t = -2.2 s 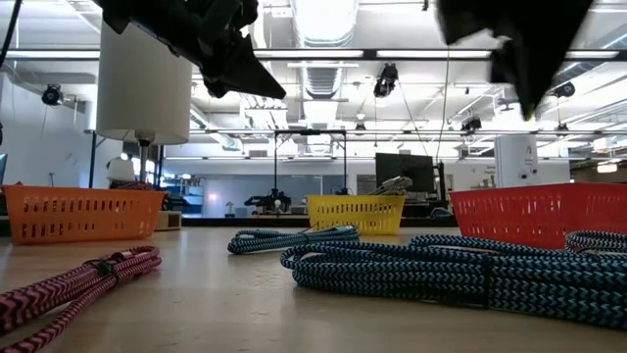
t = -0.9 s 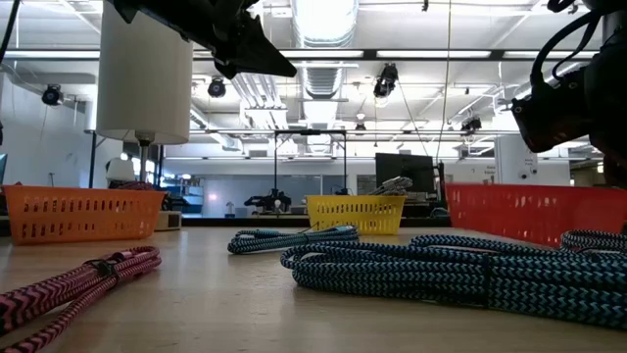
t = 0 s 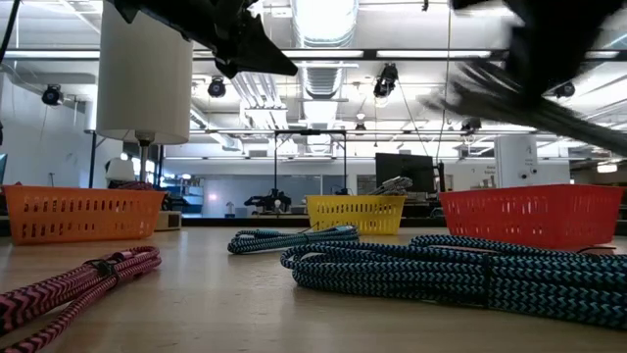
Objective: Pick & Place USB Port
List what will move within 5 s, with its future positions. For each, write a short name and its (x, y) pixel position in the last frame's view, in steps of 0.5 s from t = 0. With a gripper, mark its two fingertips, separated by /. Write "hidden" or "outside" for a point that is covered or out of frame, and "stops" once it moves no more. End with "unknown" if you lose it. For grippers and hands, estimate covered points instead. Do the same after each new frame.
black-and-white braided cable: (534, 111) (394, 75) (384, 154) (373, 166) (366, 187) (368, 197) stops
blue braided cable: (293, 239) (293, 239) (293, 239) (293, 239) (293, 239) (293, 239) (293, 239) (293, 239) (296, 239) (302, 238) (309, 237)
robot's left gripper: (290, 69)/(290, 69) (296, 57)/(296, 57) (294, 59)/(294, 59) (288, 71)/(288, 71) (283, 81)/(283, 81) (281, 85)/(281, 85) (279, 86)/(279, 86) (284, 79)/(284, 79) (283, 93)/(283, 93) stops
robot's right gripper: (519, 118)/(519, 119) (387, 63)/(387, 64) (370, 145)/(371, 145) (356, 160)/(356, 161) (355, 189)/(355, 189) (347, 177)/(349, 178) (346, 126)/(348, 130) (385, 139)/(382, 145) (346, 147)/(339, 154) (313, 211)/(307, 212) (314, 253)/(309, 251)

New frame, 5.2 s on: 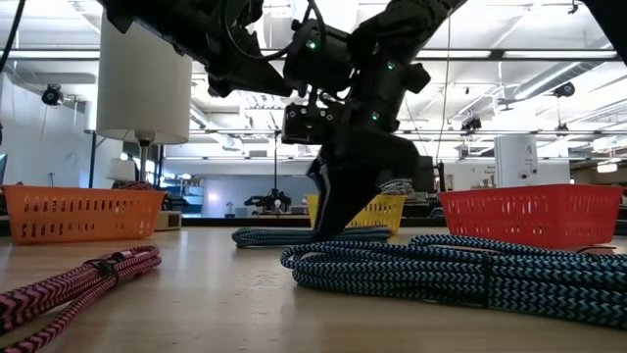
blue braided cable: (312, 236) (400, 200) (502, 159) (558, 181) (544, 188) (542, 199) (542, 199) (542, 199) (542, 199) hidden hidden
blue braided cable: (537, 256) (537, 256) (537, 256) (537, 256) (537, 256) (537, 256) (537, 256) (537, 256) (537, 256) (535, 257) (547, 212)
robot's right gripper: (321, 245)/(318, 243) (349, 193)/(350, 194) (488, 149)/(489, 149) (547, 196)/(548, 196) (519, 195)/(519, 195) (517, 193)/(518, 193) (489, 141)/(490, 148) (520, 92)/(502, 113) outside/(592, 187) outside/(595, 274) outside

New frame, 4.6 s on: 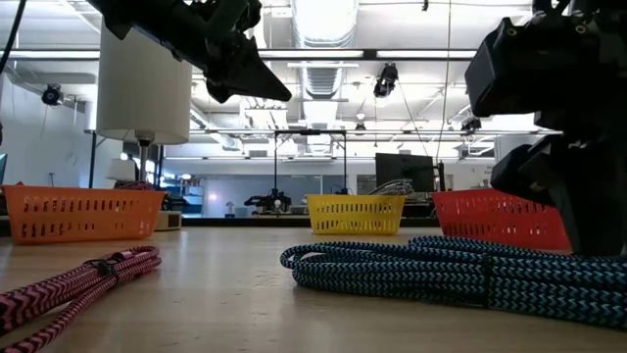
blue braided cable: (535, 257) (551, 201) (555, 132) (553, 148) (551, 163) (549, 172) (547, 180) (546, 186) stops
robot's left gripper: (284, 94)/(284, 94) (284, 94)/(284, 94) (285, 93)/(285, 93) (285, 94)/(285, 94) (285, 94)/(285, 94) (285, 94)/(285, 94) (285, 94)/(285, 94) (285, 94)/(285, 94) (283, 98)/(283, 98) (268, 124)/(268, 124) (262, 124)/(262, 124)
robot's right gripper: outside/(594, 285) outside (564, 135)/(564, 135) (601, 138)/(601, 139) (559, 162)/(559, 162) (540, 191)/(541, 192) (478, 140)/(480, 147) (445, 121)/(442, 137) (439, 168)/(432, 187) (437, 169)/(426, 192) (507, 250)/(496, 262)

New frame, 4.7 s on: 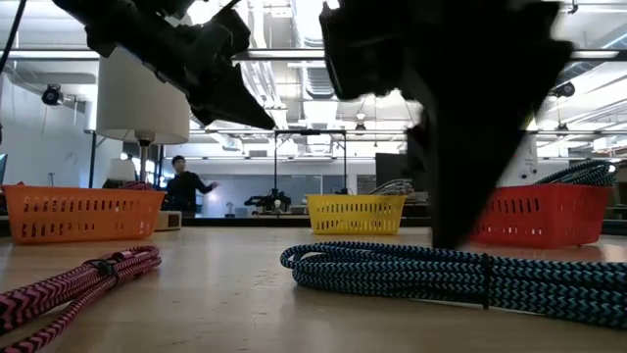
blue braided cable: (470, 280) (483, 282) (497, 283) (510, 250) (523, 163) (535, 124) (543, 159) (548, 183) stops
robot's left gripper: (267, 122)/(267, 122) (253, 136)/(253, 136) (257, 100)/(257, 100) (256, 98)/(256, 98) (256, 98)/(256, 98) (255, 100)/(255, 100) (255, 100)/(255, 100) (255, 100)/(255, 100) (190, 54)/(190, 54) outside (102, 154)/outside
robot's right gripper: (453, 230)/(446, 243) (502, 210)/(495, 230) outside/(606, 318) (574, 239)/(573, 240) (576, 88)/(576, 88) (536, 125)/(537, 125) (549, 156)/(550, 155) (528, 168)/(531, 165) (460, 99)/(462, 103) (404, 35)/(400, 51) (470, 144)/(461, 151)

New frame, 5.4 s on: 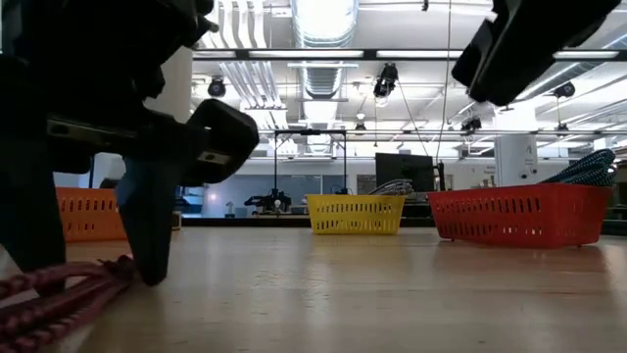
pink braided cable: (74, 297) (157, 282) (157, 146) (101, 160) (95, 185) (96, 193) stops
robot's left gripper: (136, 268)/(39, 281) (132, 274)/(124, 275) (193, 81)/(192, 80) (123, 136)/(125, 136) (102, 184)/(105, 185) (104, 172)/(113, 173) (168, 65)/(172, 64) (180, 44)/(179, 38) (186, 4)/outside (155, 38)/(151, 30) (149, 53)/(141, 46)
robot's right gripper: (483, 99)/(476, 106) (476, 78)/(468, 87) (475, 87)/(469, 96) (475, 85)/(468, 96) (475, 86)/(468, 97) (475, 87)/(468, 96) outside outside outside outside outside/(535, 3)

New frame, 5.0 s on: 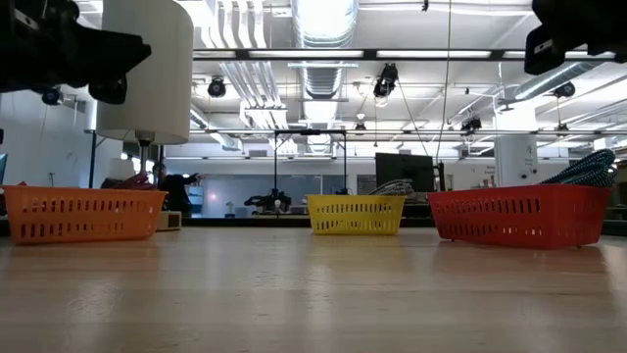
robot's left gripper: (149, 53)/(141, 46) (152, 65)/(145, 59) (152, 69)/(146, 63) stops
robot's right gripper: outside/(535, 3) (540, 25)/(526, 33) (535, 49)/(526, 53) (534, 75)/(522, 78) stops

